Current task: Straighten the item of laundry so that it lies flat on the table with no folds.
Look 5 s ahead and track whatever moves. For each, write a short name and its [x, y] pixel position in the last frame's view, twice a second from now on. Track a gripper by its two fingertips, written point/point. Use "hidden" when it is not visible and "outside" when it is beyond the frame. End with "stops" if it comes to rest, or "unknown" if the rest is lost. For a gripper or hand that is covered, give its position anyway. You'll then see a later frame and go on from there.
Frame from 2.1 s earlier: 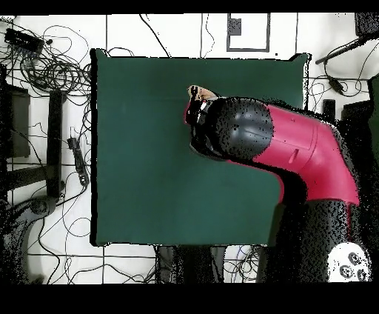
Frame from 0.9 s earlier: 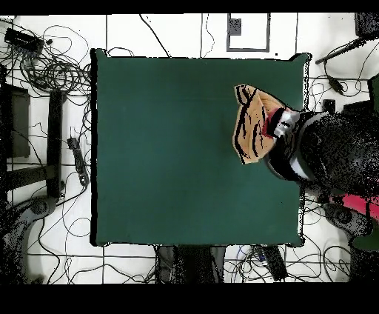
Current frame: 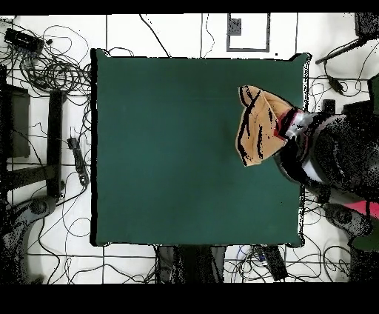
orange towel: [265, 125] [274, 131] [290, 153] [289, 167] [274, 172] [274, 177] [284, 181] [281, 185] [275, 189] [273, 193] [271, 202]
gripper: [297, 125]/[297, 125] [302, 132]/[302, 132] [321, 162]/[321, 162] [312, 180]/[312, 180] [297, 186]/[297, 186] [299, 194]/[299, 194] [305, 205]/[305, 205] [300, 209]/[300, 209] [297, 211]/[297, 211] [294, 212]/[294, 212] [296, 223]/[296, 223]

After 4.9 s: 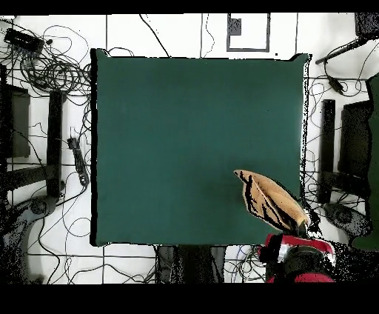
orange towel: [271, 201] [270, 202] [271, 204] [271, 203] [271, 199] [267, 196] [256, 193] [254, 192] [252, 192] [250, 189] [249, 184]
gripper: [296, 222]/[296, 222] [293, 223]/[293, 223] [293, 225]/[293, 225] [292, 224]/[292, 224] [294, 220]/[294, 220] [286, 216]/[286, 216] [260, 214]/[260, 214] [245, 217]/[245, 217] [236, 216]/[236, 216] [223, 198]/[223, 198] [223, 175]/[223, 175]

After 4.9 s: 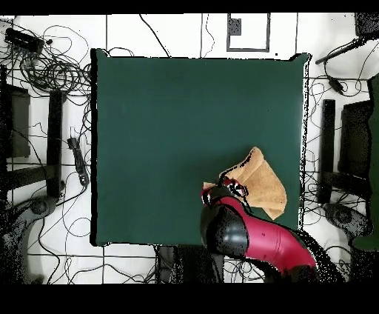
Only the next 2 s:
orange towel: [249, 185] [250, 180] [245, 173] [240, 165] [240, 164]
gripper: [223, 176]/[223, 176] [224, 159]/[224, 159] [220, 146]/[220, 146] [219, 135]/[219, 135] [220, 134]/[220, 134]

